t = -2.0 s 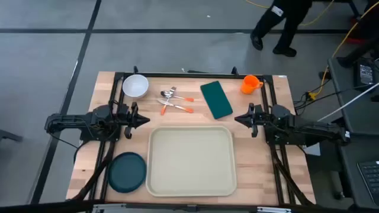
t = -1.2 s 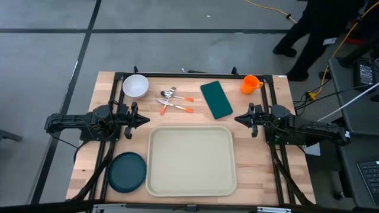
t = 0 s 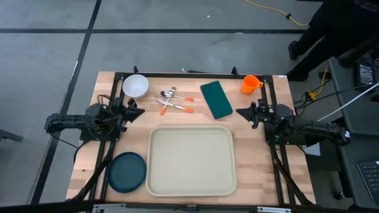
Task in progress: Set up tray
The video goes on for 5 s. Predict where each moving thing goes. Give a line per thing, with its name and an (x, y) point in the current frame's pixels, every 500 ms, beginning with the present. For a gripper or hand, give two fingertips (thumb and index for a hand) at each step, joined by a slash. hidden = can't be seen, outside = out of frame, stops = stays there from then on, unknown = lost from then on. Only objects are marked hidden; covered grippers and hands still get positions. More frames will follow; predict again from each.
robot's left gripper: (144, 109)/(144, 110) (113, 91)/(113, 91) (96, 72)/(96, 72) (98, 55)/(98, 55) (114, 56)/(114, 56) (129, 78)/(129, 78) (134, 88)/(134, 88) (140, 92)/(140, 92) (143, 93)/(143, 93) (149, 95)/(149, 95) (152, 98)/(152, 98)
robot's right gripper: (237, 109)/(236, 109) (261, 90)/(261, 90) (285, 71)/(285, 71) (285, 51)/(285, 51) (264, 53)/(264, 52) (236, 68)/(236, 68) (222, 81)/(222, 81) (217, 84)/(217, 84) (221, 86)/(221, 86) (229, 89)/(229, 89) (236, 100)/(236, 100)

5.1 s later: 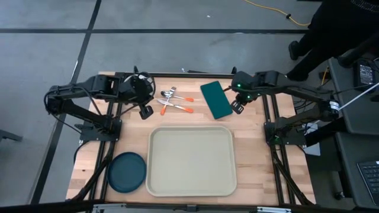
orange mug: hidden (250, 85) (250, 85) (250, 85) (250, 85) (250, 85) (250, 85) (249, 83) (247, 83) (241, 84) (224, 100)
robot's right gripper: (237, 100)/(237, 100) (245, 87)/(245, 87) (242, 83)/(242, 83) (246, 76)/(246, 76) (244, 76)/(246, 75) (243, 79)/(248, 78) (241, 84)/(246, 82) (242, 82)/(244, 82) (244, 85)/(245, 85) (240, 85)/(240, 85) (227, 111)/(227, 111)

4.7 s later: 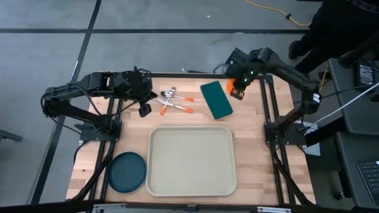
orange mug: (236, 86) (213, 112) (203, 121) (200, 123) (197, 125) (195, 125) (193, 125) stops
hand on the right: outside outside outside outside outside outside outside outside outside (107, 2)/(109, 7) (41, 24)/(44, 28)
robot's left gripper: (156, 95)/(156, 95) (164, 92)/(164, 92) (180, 98)/(180, 99) (187, 103)/(183, 106) (185, 98)/(182, 102) (189, 106)/(186, 110) (188, 107)/(185, 111) (187, 110)/(184, 113) stops
robot's right gripper: (234, 90)/(234, 90) (222, 121)/(222, 120) (212, 130)/(212, 129) (209, 130)/(208, 130) (206, 135)/(206, 134) (206, 134)/(206, 134) (203, 134)/(203, 133) (202, 134)/(202, 133) (202, 134)/(201, 133) (202, 135)/(200, 132) (200, 131)/(196, 123)

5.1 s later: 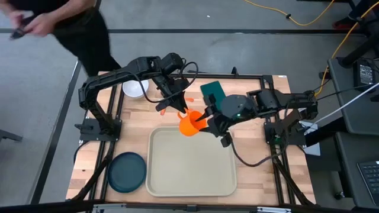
orange mug: (192, 123) (179, 120) (171, 106) (170, 109) (168, 122) (165, 133) (165, 133) stops
robot's left gripper: (186, 110)/(185, 111) (176, 110)/(175, 112) (161, 98)/(161, 100) (159, 103)/(159, 104) (159, 117)/(158, 119) (157, 129)/(156, 130) (156, 128)/(156, 130) (155, 128)/(155, 130) (153, 130)/(153, 131) stops
robot's right gripper: (200, 129)/(196, 120) (202, 109)/(203, 99) (199, 108)/(200, 99) (194, 107)/(195, 98) (192, 100)/(195, 92) (192, 95)/(194, 87) stops

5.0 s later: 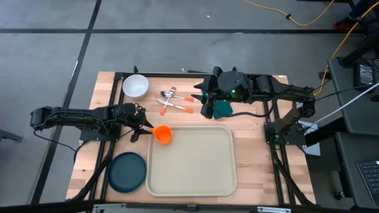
robot's left gripper: (154, 128)/(153, 133) (156, 122)/(154, 129) (160, 103)/(158, 111) (163, 86)/(163, 94) (167, 76)/(168, 84) (173, 79)/(175, 86) (179, 77)/(180, 84) (180, 75)/(181, 82) (183, 76)/(185, 83) (187, 75)/(189, 80) (194, 72)/(197, 76)
robot's right gripper: (192, 95)/(195, 87) (192, 95)/(195, 87) (197, 95)/(200, 88) (196, 96)/(200, 90) (213, 85)/(216, 77) (220, 102)/(221, 95) (233, 108)/(233, 102) (247, 107)/(247, 101) (243, 120)/(242, 114) (239, 124)/(238, 118) (238, 124)/(238, 118)

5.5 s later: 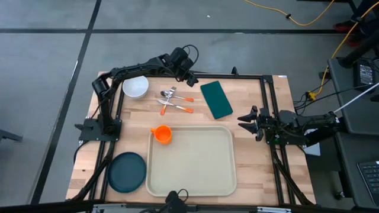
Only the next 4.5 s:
robot's left gripper: (194, 79)/(198, 82) (194, 80)/(199, 82) (190, 71)/(196, 75) (190, 81)/(196, 86) (198, 81)/(203, 86) (198, 85)/(203, 89) (198, 85)/(203, 88) (199, 85)/(204, 88) (199, 84)/(204, 86) (205, 77)/(209, 80)
robot's right gripper: (238, 124)/(238, 119) (239, 124)/(238, 119) (239, 123)/(238, 119) (242, 120)/(240, 115) (243, 118)/(241, 114) stops

